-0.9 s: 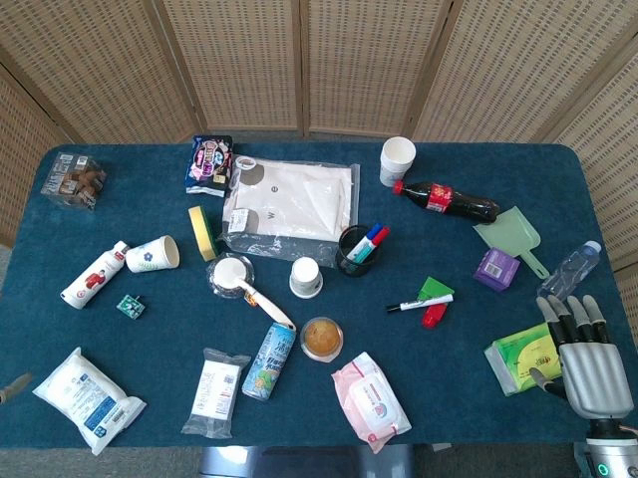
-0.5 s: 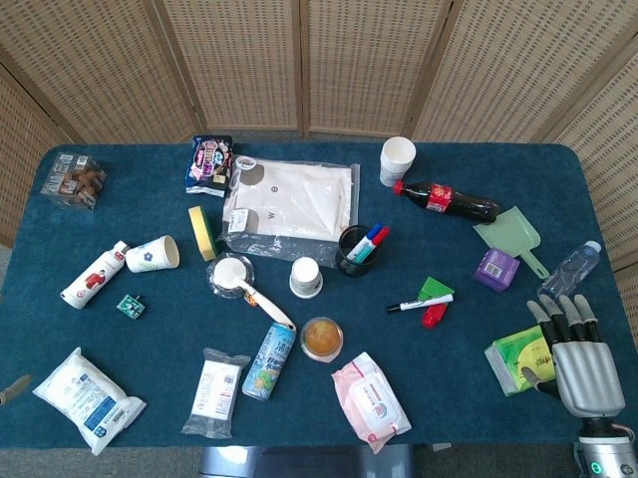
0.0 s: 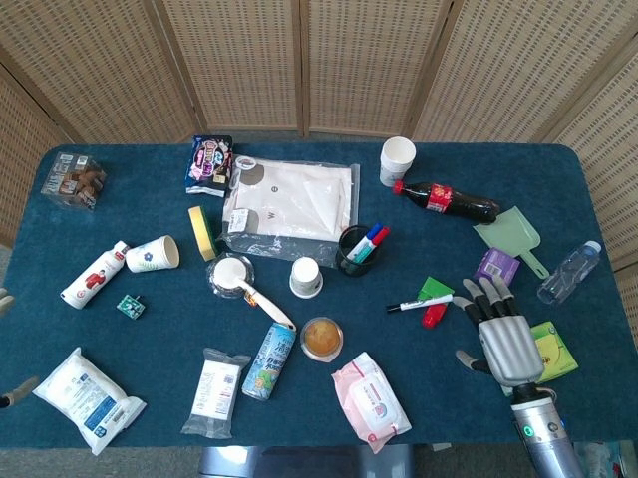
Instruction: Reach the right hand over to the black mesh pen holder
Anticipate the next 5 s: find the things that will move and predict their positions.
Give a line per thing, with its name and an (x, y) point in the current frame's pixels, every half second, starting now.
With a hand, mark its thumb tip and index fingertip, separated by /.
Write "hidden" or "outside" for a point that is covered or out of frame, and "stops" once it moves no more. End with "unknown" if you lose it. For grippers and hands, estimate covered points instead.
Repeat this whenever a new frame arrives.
white marker with black cap: (420, 304) (420, 304) (420, 304) (420, 304) (420, 304) (420, 304) (420, 301) (421, 292) (417, 262) (382, 251) (366, 243)
left robot hand: (37, 380)/(13, 300) (44, 381)/(23, 301) (45, 381)/(26, 301) (48, 381)/(29, 302) (50, 382)/(32, 302) stops
right robot hand: (459, 353)/(455, 299) (423, 333)/(425, 294) (417, 316)/(414, 291) (426, 310)/(423, 285) (434, 309)/(431, 286) (438, 308)/(436, 289) (439, 306)/(438, 289) (440, 297)/(439, 280) (439, 268)/(434, 248) (398, 256)/(391, 238) (371, 248)/(365, 231)

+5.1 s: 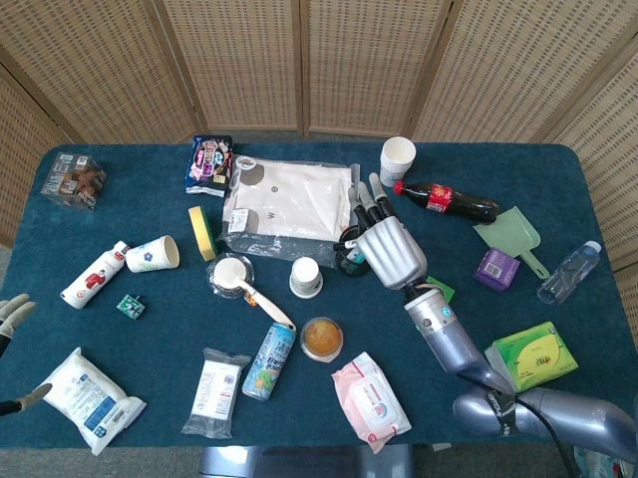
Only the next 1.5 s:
right robot hand: (367, 247)/(361, 230) (366, 248)/(359, 228) (362, 249)/(350, 219) (360, 249)/(345, 210)

